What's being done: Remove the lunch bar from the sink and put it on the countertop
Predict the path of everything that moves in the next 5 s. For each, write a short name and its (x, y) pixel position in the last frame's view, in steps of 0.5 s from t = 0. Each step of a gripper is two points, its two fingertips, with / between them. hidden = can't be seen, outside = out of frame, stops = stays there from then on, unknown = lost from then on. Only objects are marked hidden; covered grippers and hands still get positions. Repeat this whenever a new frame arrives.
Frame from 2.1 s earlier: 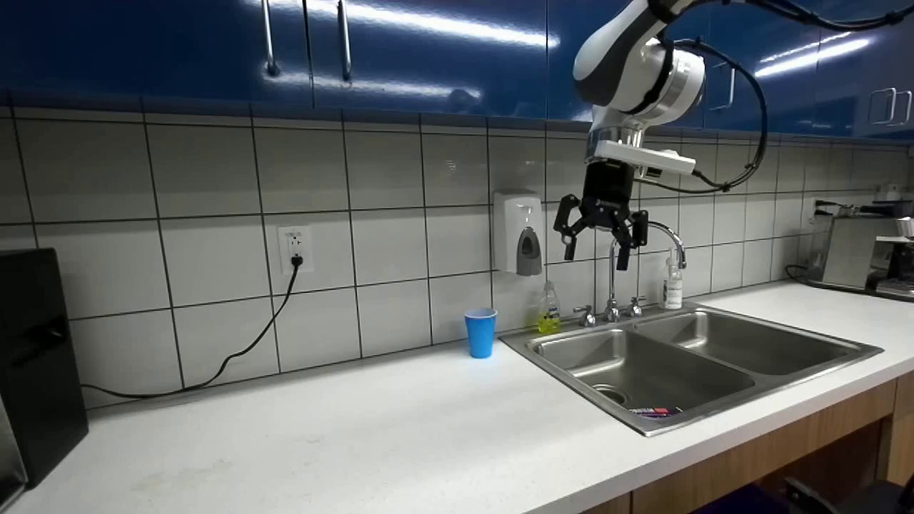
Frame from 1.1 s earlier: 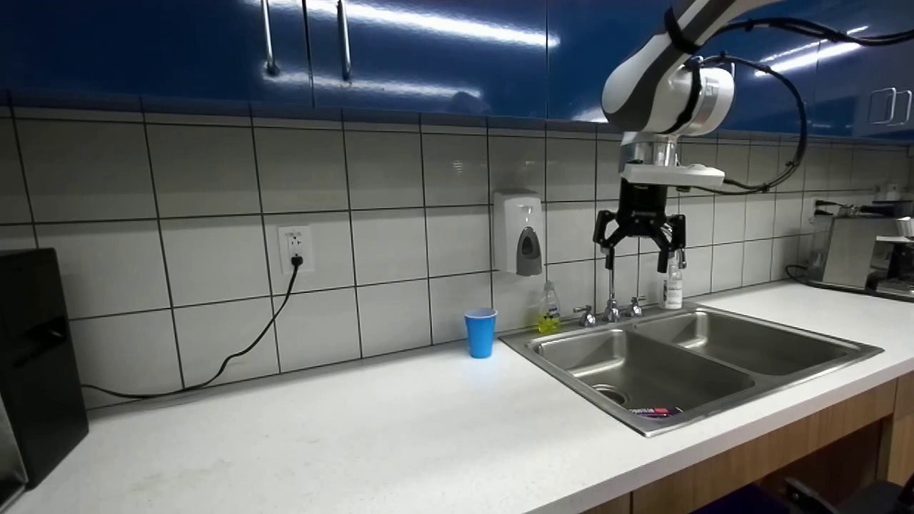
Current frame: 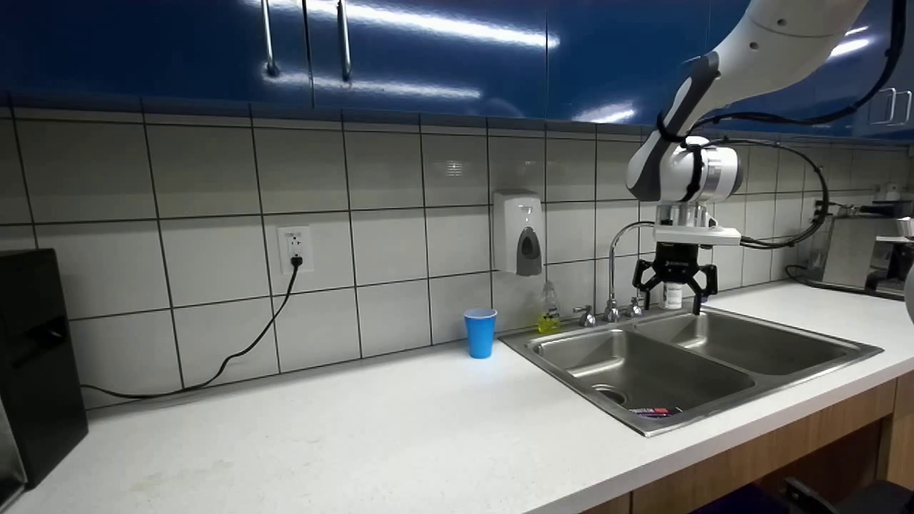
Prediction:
gripper: (694, 314)/(649, 310) (671, 333)/(630, 331) (658, 357)/(620, 356) (665, 377)/(627, 377) (682, 385)/(643, 385) (695, 391)/(655, 394) (690, 396)/(652, 399) (681, 399)/(644, 403) stops

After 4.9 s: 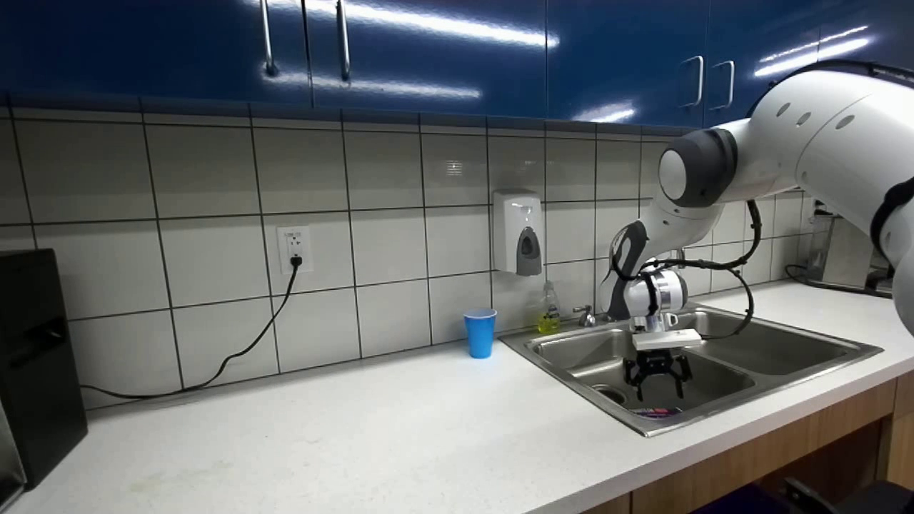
gripper: (679, 397)/(643, 401) (667, 409)/(628, 404) (662, 415)/(624, 404) (663, 418)/(628, 404) (673, 418)/(639, 404) (675, 419)/(642, 405) (676, 420)/(645, 405) (676, 422)/(646, 408) (675, 426)/(647, 412) (664, 423)/(652, 416) (662, 421)/(650, 416)

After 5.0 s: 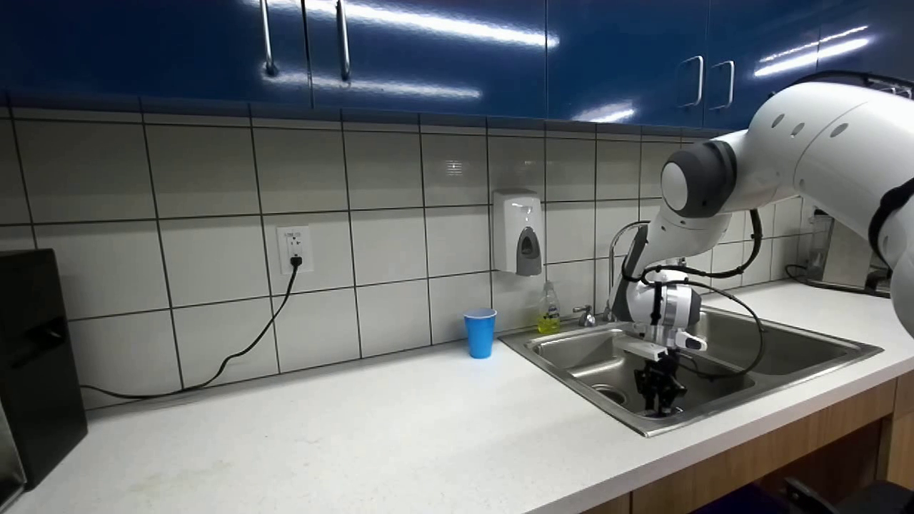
purple wrapped lunch bar: (661, 414) (648, 396) (641, 378) (645, 369) (647, 368) (638, 367) (615, 372) (597, 382) (584, 395) (572, 409) (572, 411)
gripper: (662, 421)/(650, 416) (650, 402)/(640, 397) (646, 381)/(634, 377) (653, 370)/(639, 368) (653, 369)/(638, 370) (643, 365)/(631, 370) (616, 365)/(606, 371) (596, 380)/(587, 387) (580, 394)/(573, 402) (574, 405)/(567, 413) (577, 400)/(563, 416)

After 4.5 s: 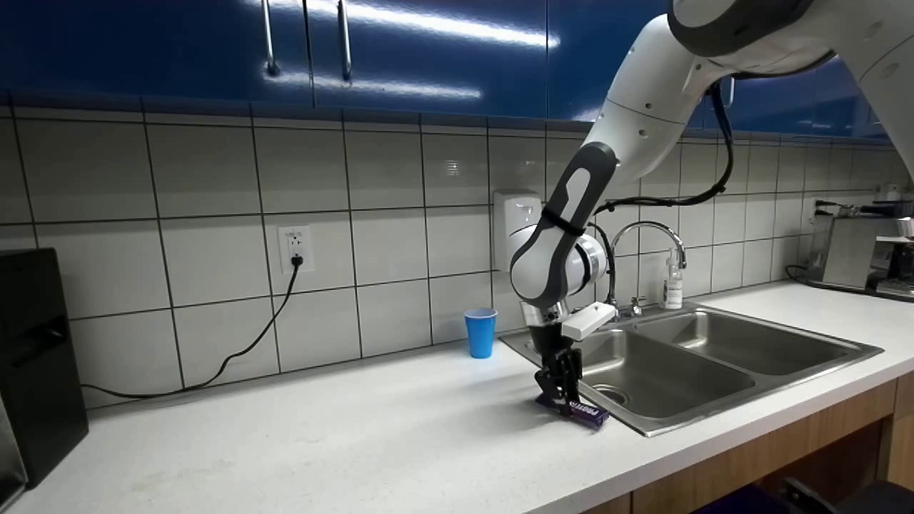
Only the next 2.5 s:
gripper: (574, 405)/(567, 413) (577, 399)/(562, 416) (576, 390)/(556, 410) (575, 375)/(550, 392) (593, 377)/(565, 391) (615, 382)/(586, 397)

